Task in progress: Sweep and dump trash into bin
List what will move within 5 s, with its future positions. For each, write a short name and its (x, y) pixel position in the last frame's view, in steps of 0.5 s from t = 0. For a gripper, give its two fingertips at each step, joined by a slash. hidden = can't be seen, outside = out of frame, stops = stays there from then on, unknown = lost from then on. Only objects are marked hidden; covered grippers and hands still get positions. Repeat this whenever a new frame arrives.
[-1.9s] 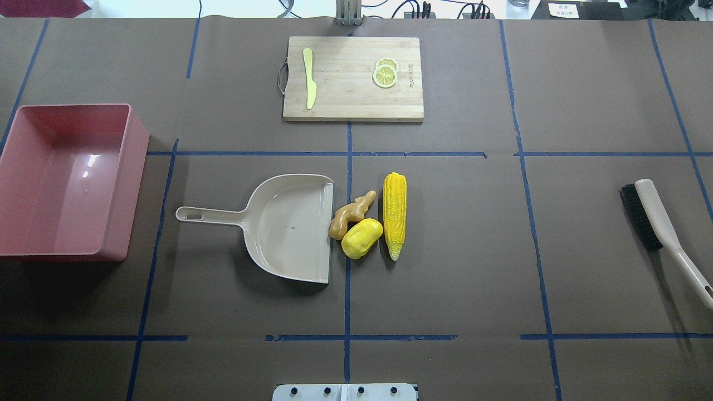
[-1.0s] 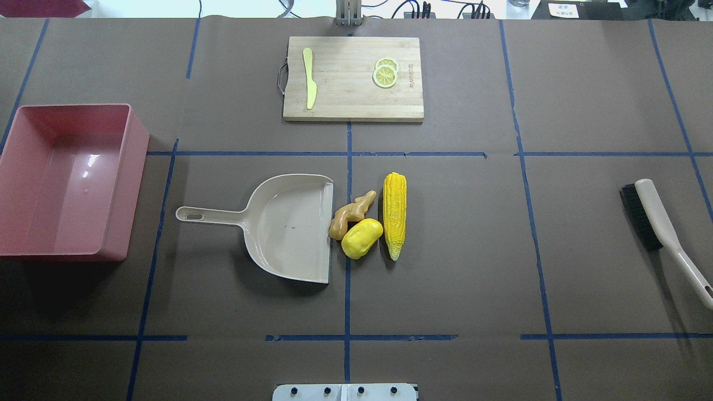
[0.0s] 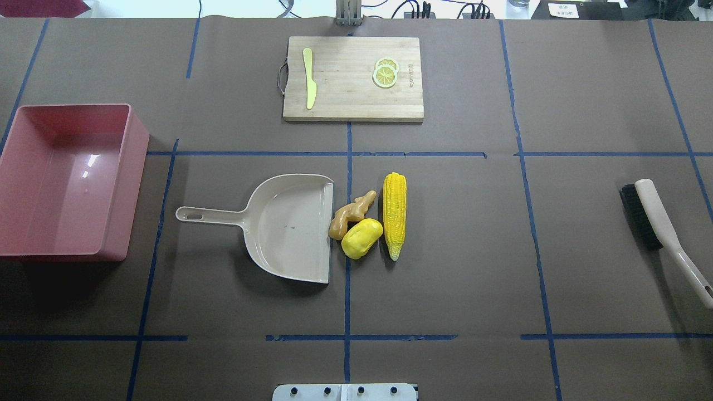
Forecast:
hand brush with black bristles: (661, 232) (661, 232) (661, 232) (661, 232) (656, 230) (644, 227) (632, 223) (585, 221) (564, 224) (538, 221) (516, 221)
robot's left gripper: outside (69, 125)/(91, 154) (125, 136)/(144, 170) (148, 143)/(165, 177) (153, 144)/(169, 179) (155, 142)/(171, 178) (165, 146)/(172, 186) (198, 175)/(197, 217) (217, 195)/(214, 237) (224, 195)/(221, 236) (220, 200)/(217, 235)
robot's right gripper: outside (706, 238)/outside (689, 266)/outside (676, 278)/(712, 271) (674, 282)/(704, 275) (679, 280)/(690, 278) (656, 275)/(666, 272) (600, 271)/(610, 269) (577, 273)/(587, 271) (548, 272)/(559, 270) (525, 268)/(536, 266)

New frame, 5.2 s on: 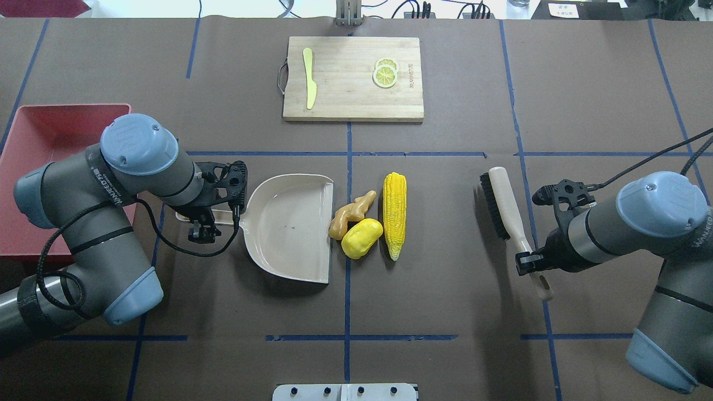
beige dustpan: (278, 226) (276, 216) (276, 210) (281, 211) (287, 215) (295, 214) (300, 213) (308, 211) (318, 209) (330, 207) (338, 204)
hand brush with black bristles: (509, 222) (492, 226) (476, 234) (459, 247) (436, 262) (424, 263) (427, 252) (417, 246) (405, 241) (389, 235) (380, 229)
yellow corn cob: (394, 214) (394, 214) (394, 214) (394, 214) (394, 214) (394, 214) (394, 214) (391, 212) (385, 209) (371, 200) (361, 193)
tan ginger root: (351, 214) (352, 213) (352, 212) (354, 211) (357, 210) (360, 207) (361, 206) (362, 203) (360, 198) (348, 187) (337, 179)
lumpy yellow potato: (361, 238) (361, 238) (361, 238) (361, 239) (362, 240) (364, 241) (365, 241) (364, 240) (361, 238) (347, 229) (337, 221)
robot's left gripper: (219, 204)/(217, 233) (215, 206)/(214, 220) (214, 203)/(213, 217) (220, 204)/(219, 219) (225, 208)/(224, 222) (234, 206)/(233, 221) (238, 206)/(238, 221) (243, 205)/(243, 219) (257, 203)/(256, 218) (274, 201)/(274, 215) (279, 201)/(280, 215)
robot's right gripper: (518, 271)/(529, 269) (500, 274)/(512, 272) (487, 282)/(499, 280) (465, 299)/(477, 298) (439, 315)/(452, 314) (427, 316)/(439, 314) (427, 302)/(439, 302) (414, 293)/(426, 294) (398, 290)/(411, 290) (379, 286)/(392, 287) (369, 284)/(381, 285)

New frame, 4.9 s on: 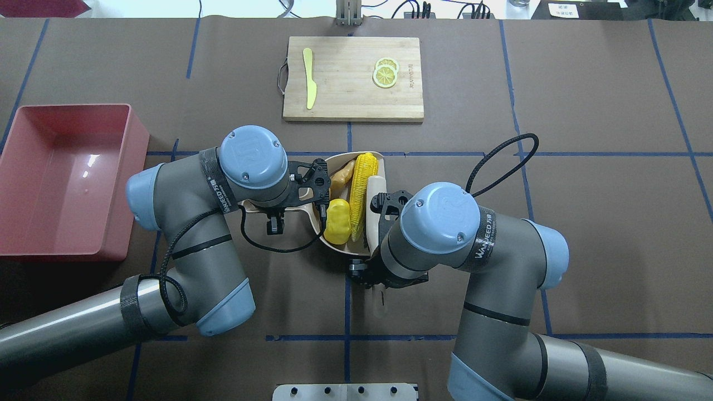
beige dustpan: (339, 205) (337, 200) (336, 178) (271, 147) (188, 114) (103, 95) (21, 113) (2, 130) (8, 134) (49, 125) (90, 117)
hand brush with black bristles: (377, 231) (392, 224) (433, 203) (466, 187) (496, 173) (518, 163) (519, 163) stops
yellow corn cob: (361, 194) (361, 190) (357, 166) (293, 138) (213, 108) (127, 93) (35, 116) (34, 154) (90, 210) (97, 205) (104, 201)
tan ginger root: (339, 179) (334, 177) (326, 159) (261, 131) (179, 101) (93, 81) (7, 89) hidden (43, 183) (53, 197) (62, 211)
lumpy yellow potato: (338, 222) (337, 218) (334, 198) (270, 170) (188, 142) (100, 125) (10, 141) hidden (30, 211) (40, 222) (50, 233)
robot's left gripper: (278, 201)/(279, 216) (277, 201)/(279, 216) (273, 189)/(275, 203) (238, 147)/(241, 162) (136, 123)/(140, 139) (11, 108)/(14, 125) outside outside outside outside outside
robot's right gripper: (368, 285)/(381, 285) (383, 280)/(397, 281) (422, 256)/(436, 258) (479, 234)/(493, 236) (513, 217)/(527, 217) stops

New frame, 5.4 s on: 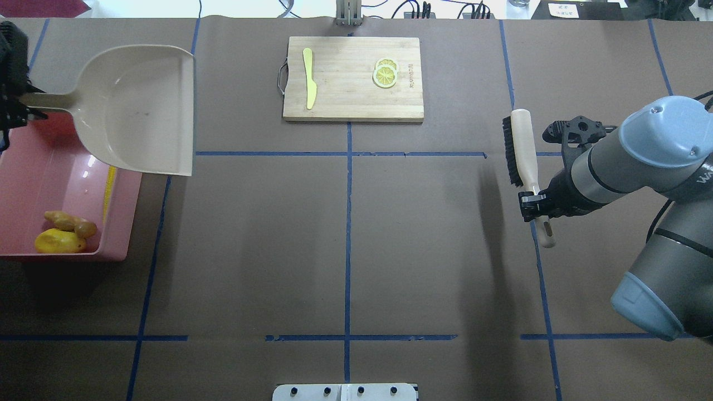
beige dustpan: (126, 109) (187, 151) (249, 193) (280, 215) (282, 218) (280, 216) stops
hand brush with black bristles: (525, 166) (527, 167) (529, 169) (539, 173) (556, 179) (588, 194) (624, 211) (639, 221) stops
robot's left gripper: (43, 99)/(42, 117) (160, 155)/(157, 171) (210, 187)/(208, 202) (219, 203)/(217, 218) (221, 205)/(219, 220) (219, 200)/(217, 215) (217, 179)/(213, 213) (215, 167)/(210, 210) (208, 152)/(204, 196) (204, 144)/(201, 188) (162, 101)/(166, 148)
robot's right gripper: (524, 217)/(537, 217) (527, 218)/(540, 218) (529, 219)/(542, 219) (530, 220)/(542, 219) (552, 227)/(564, 227) (616, 253)/(629, 253) (642, 265)/(655, 265) (647, 269)/(660, 269) (649, 272)/(662, 272) (649, 273)/(662, 272) (648, 252)/(694, 253)

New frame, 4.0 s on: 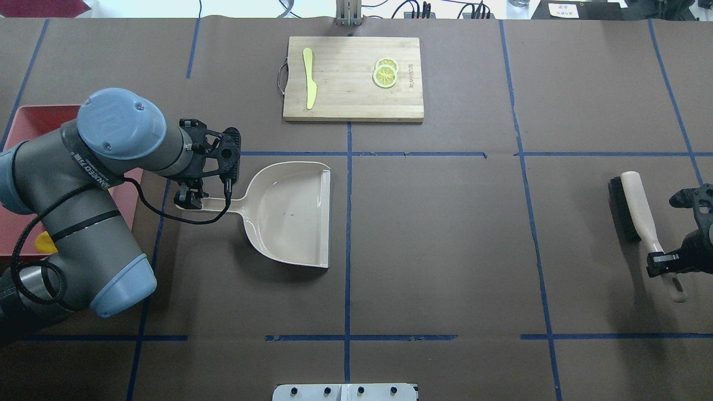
robot's left gripper: (207, 151)/(204, 195) (204, 143)/(201, 188) (152, 97)/(158, 145) (13, 61)/(34, 106) outside outside outside outside outside outside outside
robot's right gripper: (649, 272)/(662, 272) (648, 272)/(662, 272) (651, 248)/(697, 250) outside outside outside outside outside outside outside outside

